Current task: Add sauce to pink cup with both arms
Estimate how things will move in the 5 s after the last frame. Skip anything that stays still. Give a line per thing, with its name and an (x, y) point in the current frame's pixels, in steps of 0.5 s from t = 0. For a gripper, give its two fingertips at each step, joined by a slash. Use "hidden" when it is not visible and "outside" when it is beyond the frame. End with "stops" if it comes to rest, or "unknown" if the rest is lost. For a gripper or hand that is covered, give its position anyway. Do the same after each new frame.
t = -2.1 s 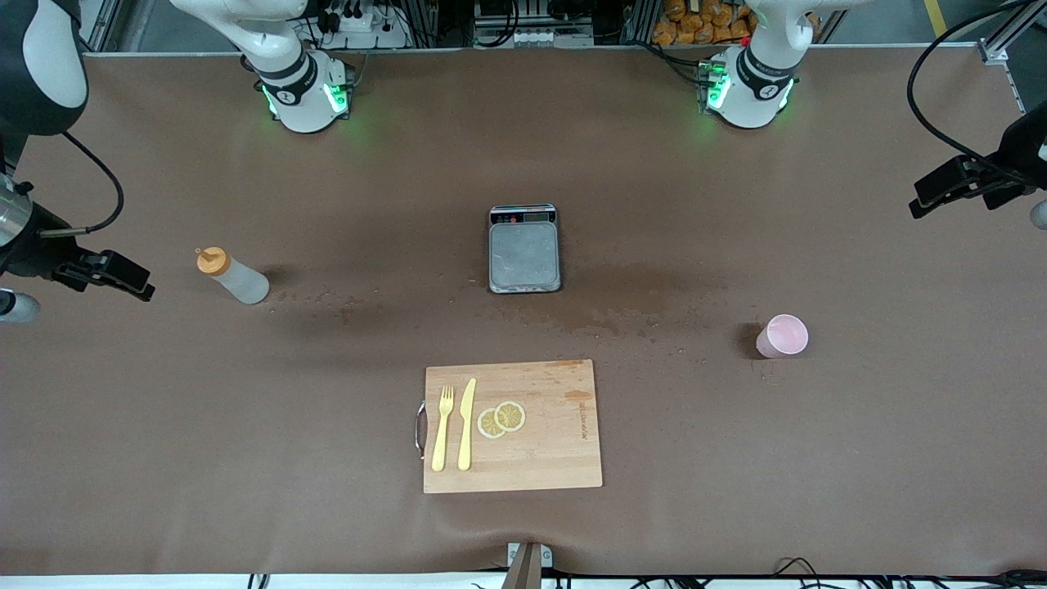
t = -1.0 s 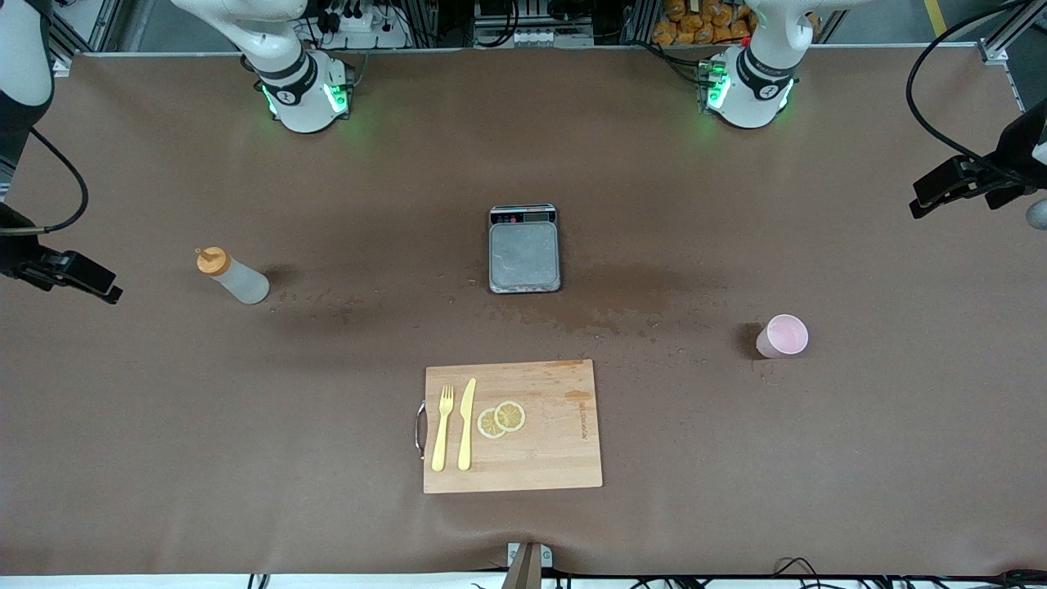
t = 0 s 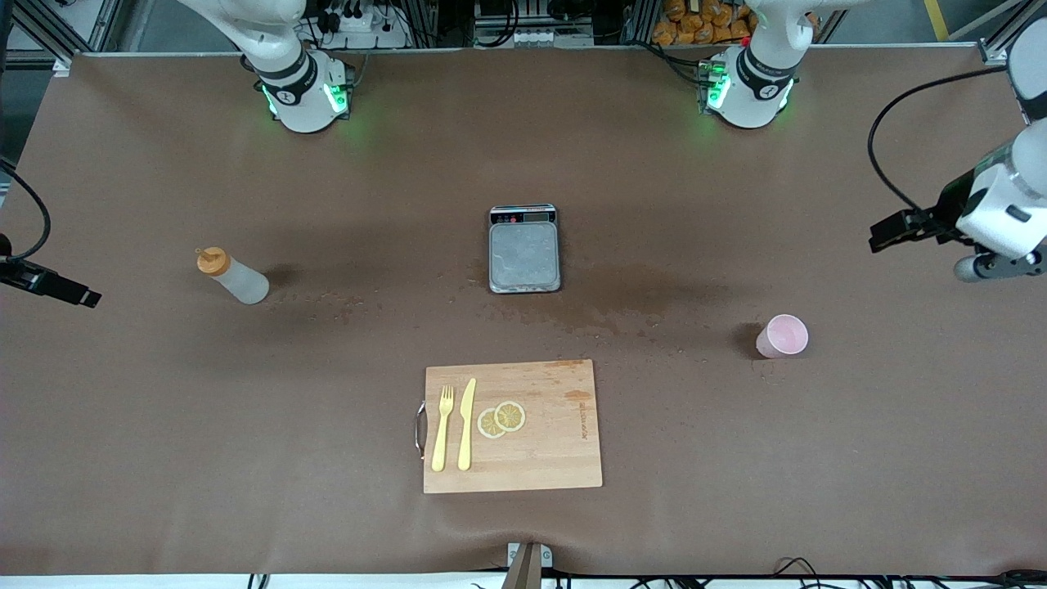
pink cup: (782, 337) (782, 337) (782, 337) (782, 337) (782, 337) (781, 336) (781, 333) (745, 317) (697, 296) (639, 269) (576, 239)
robot's left gripper: (874, 248)/(934, 239) (832, 291)/(883, 282) (812, 325)/(858, 317) (791, 335)/(831, 328) (789, 330)/(820, 325) (789, 328)/(808, 324) (795, 329)/(797, 328) (781, 333)/(783, 332) (720, 310)/(721, 309) (655, 263)/(657, 263) (592, 231)/(594, 230)
robot's right gripper: (45, 283)/(95, 301) (61, 272)/(99, 295) (91, 262)/(112, 292) (125, 257)/(139, 294) (164, 262)/(170, 300) (182, 261)/(186, 300) (196, 262)/(201, 300) (206, 261)/(210, 298) (220, 262)/(224, 299) (231, 262)/(238, 297) (240, 266)/(243, 286)

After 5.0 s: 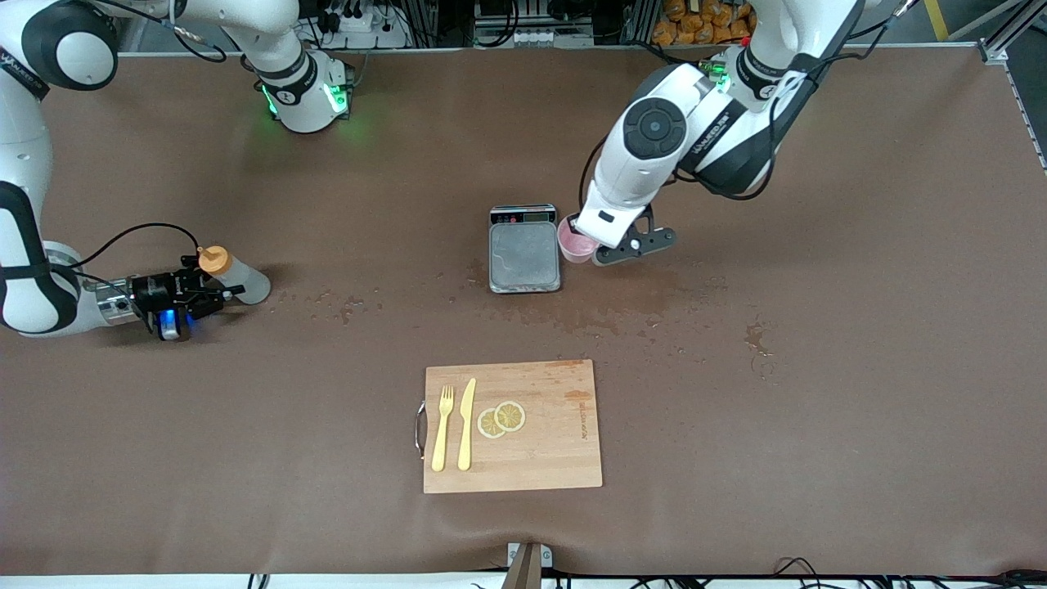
pink cup: (578, 239) (547, 236) (532, 246) (524, 250) stops
sauce bottle with orange cap: (236, 276) (230, 275) (224, 275) (227, 276) (243, 273) (264, 272) (299, 273) (344, 267) (386, 259) (414, 251) (419, 243)
robot's left gripper: (594, 232)/(596, 231) (564, 228)/(566, 227) (543, 232)/(545, 231) (538, 242)/(539, 241) (525, 246)/(547, 237) (587, 290)/(627, 265) (710, 317)/(758, 291) (815, 316)/(870, 295) (852, 292)/(911, 273) (921, 246)/(985, 234) (914, 231)/(979, 220)
robot's right gripper: (239, 266)/(243, 286) (236, 268)/(239, 282) (225, 268)/(230, 284) (227, 267)/(236, 287) (242, 261)/(253, 283) (263, 258)/(274, 280) (294, 261)/(305, 282) (334, 252)/(343, 274) (372, 243)/(376, 264) (398, 237)/(400, 257) (396, 228)/(397, 249)

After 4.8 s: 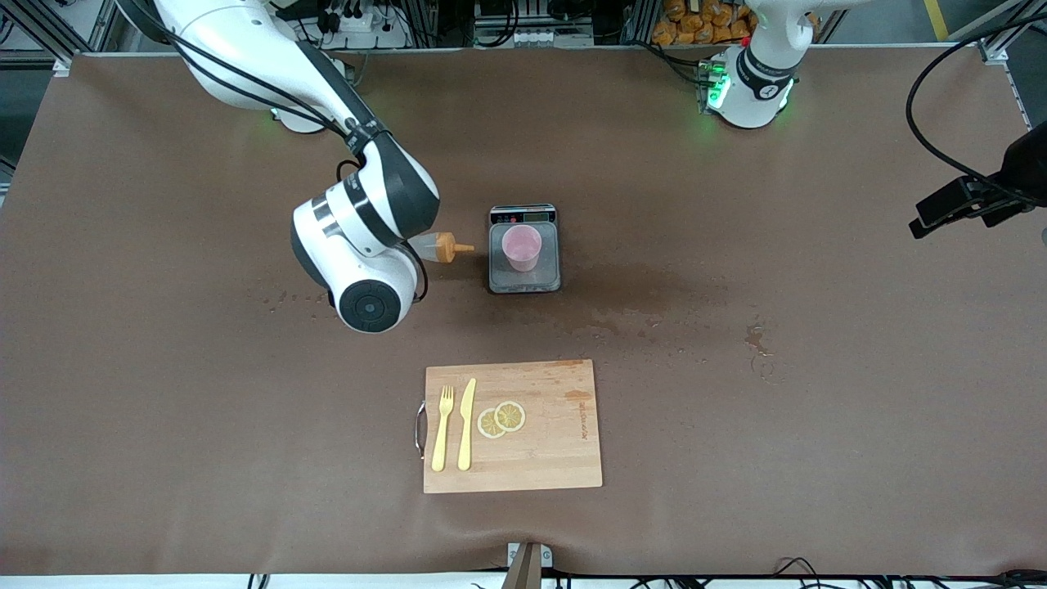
sauce bottle with orange cap: (422, 247) (416, 238) (415, 241) (405, 246) (394, 251) (383, 257) (340, 253) (290, 256) (244, 263) (231, 269) (218, 276)
robot's right gripper: (401, 232)/(402, 253) (392, 223)/(394, 244) (393, 227)/(393, 245) (393, 228)/(394, 246) (389, 230)/(390, 248) (360, 242)/(364, 260) (313, 241)/(322, 259) (278, 248)/(290, 264) (236, 252)/(251, 267) (211, 256)/(226, 268) (210, 275)/(222, 284)

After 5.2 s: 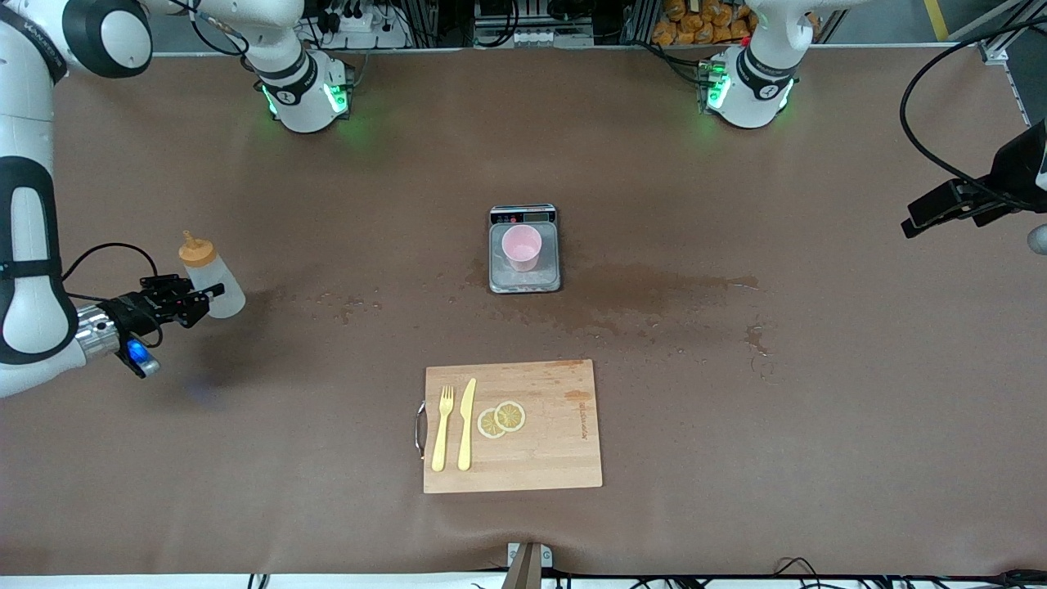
robot's right gripper: (211, 277)/(222, 286) (225, 278)/(234, 286) (226, 279)/(235, 287) (227, 279)/(235, 288) (216, 276)/(235, 296) (190, 269)/(213, 299) (170, 275)/(197, 304) (172, 272)/(215, 296) (155, 285)/(203, 296) (143, 256)/(194, 265) (89, 251)/(149, 257)

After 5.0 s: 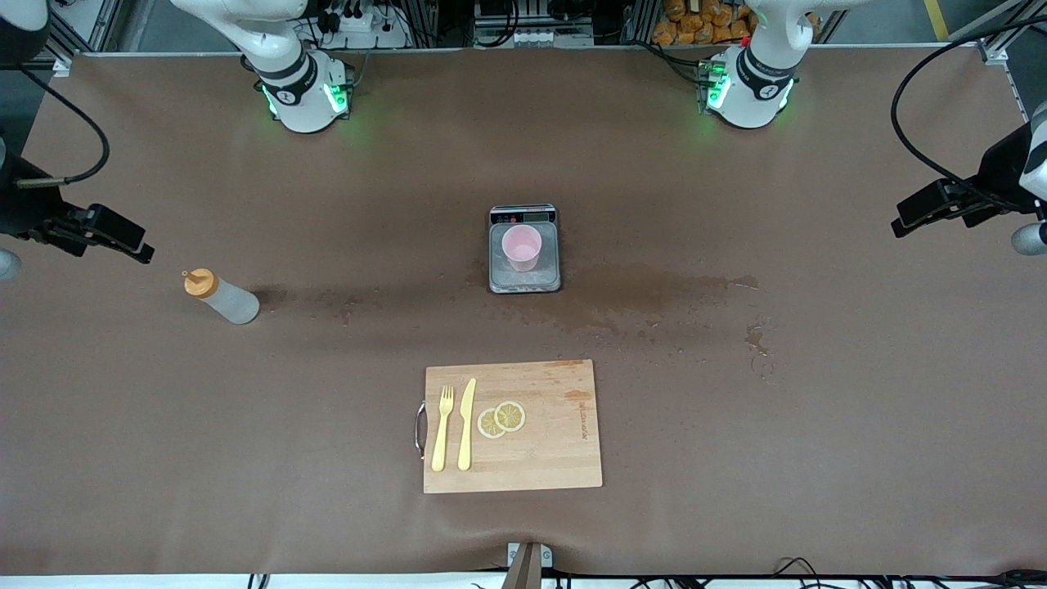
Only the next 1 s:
robot's right gripper: (88, 251)/(149, 257) (74, 223)/(147, 226) (78, 253)/(151, 259)

